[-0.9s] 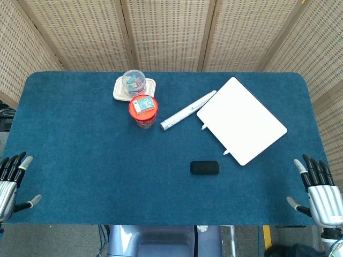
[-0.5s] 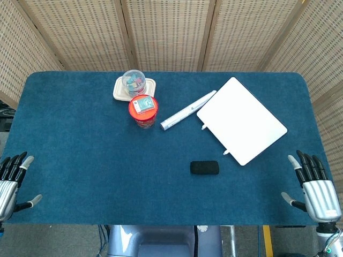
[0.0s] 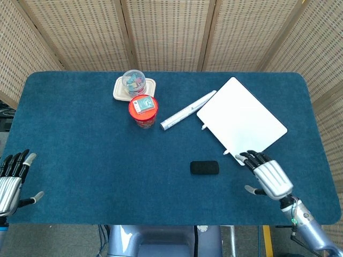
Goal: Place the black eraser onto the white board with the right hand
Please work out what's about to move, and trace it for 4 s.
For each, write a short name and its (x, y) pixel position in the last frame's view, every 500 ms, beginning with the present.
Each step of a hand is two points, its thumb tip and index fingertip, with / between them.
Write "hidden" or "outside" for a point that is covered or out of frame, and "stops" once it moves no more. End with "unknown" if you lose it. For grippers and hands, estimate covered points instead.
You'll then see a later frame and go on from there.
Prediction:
black eraser: (205, 168) (205, 168) (204, 168) (204, 168) (208, 157) (234, 128) (241, 122) stops
right robot hand: (246, 187)/(236, 156) (218, 181)/(206, 156) (208, 180)/(197, 158) (203, 179)/(193, 158) (206, 166)/(196, 148) (229, 135)/(221, 120) (238, 128)/(232, 108) (242, 133)/(237, 104) (245, 138)/(240, 103)

